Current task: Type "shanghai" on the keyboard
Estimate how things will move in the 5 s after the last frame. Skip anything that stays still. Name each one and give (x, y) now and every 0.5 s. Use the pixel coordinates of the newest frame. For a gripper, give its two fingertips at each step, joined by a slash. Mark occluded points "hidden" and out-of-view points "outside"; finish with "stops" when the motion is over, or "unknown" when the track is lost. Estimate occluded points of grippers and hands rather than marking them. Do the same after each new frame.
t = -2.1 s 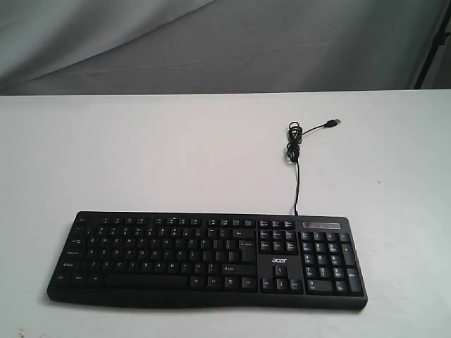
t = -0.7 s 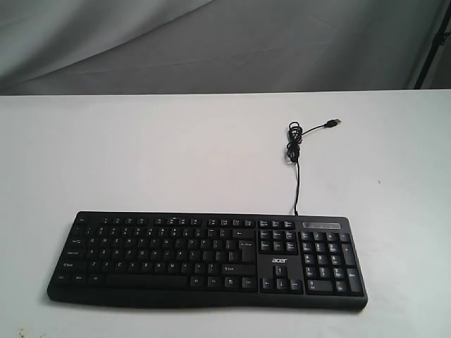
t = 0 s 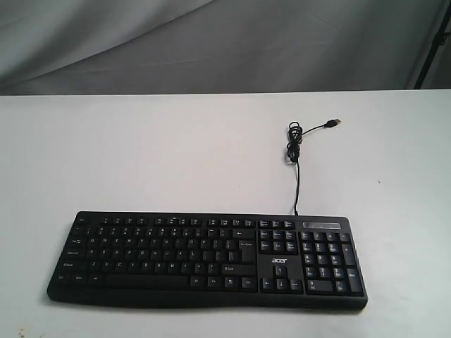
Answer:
robot's right gripper: outside (253, 88)/(253, 88) (98, 196)/(98, 196) (97, 239)/(97, 239) (95, 251)/(95, 251) (96, 253)/(96, 253) (109, 221)/(109, 221) (175, 228)/(175, 228) (152, 242)/(152, 242) (150, 253)/(150, 253) (150, 255)/(150, 255)

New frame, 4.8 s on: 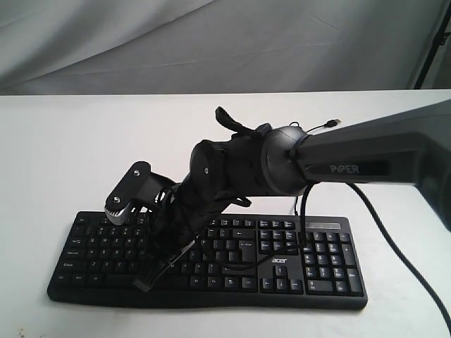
robot's right gripper: (150, 254)/(150, 254) (147, 245)/(147, 245) (83, 237)/(83, 237) (81, 249)/(81, 249) (81, 248)/(81, 248) (83, 251)/(83, 251) (82, 228)/(82, 228) (154, 243)/(154, 243) (155, 263)/(155, 263) (152, 264)/(152, 264) (135, 246)/(135, 246)

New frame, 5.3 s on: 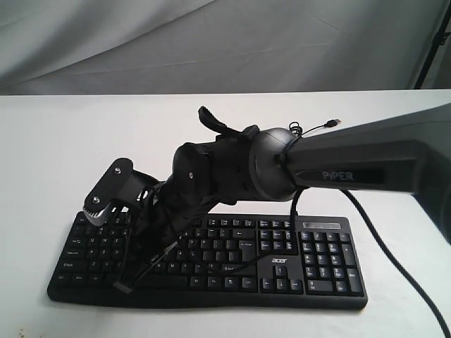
robot's right gripper: (133, 250)/(133, 250) (138, 250)/(138, 250) (139, 251)/(139, 251) (149, 248)/(149, 248) (149, 247)/(149, 247) (151, 252)/(151, 252) (107, 223)/(107, 223) (76, 243)/(76, 243) (80, 248)/(80, 248) (83, 251)/(83, 251) (159, 231)/(159, 231)

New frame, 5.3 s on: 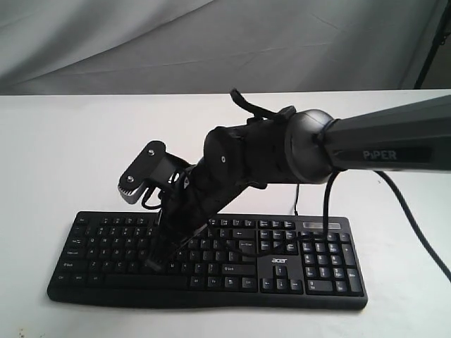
robot's right gripper: (163, 232)/(163, 232) (171, 233)/(171, 233) (172, 239)/(172, 239) (172, 238)/(172, 238) (171, 41)/(171, 41) outside stops

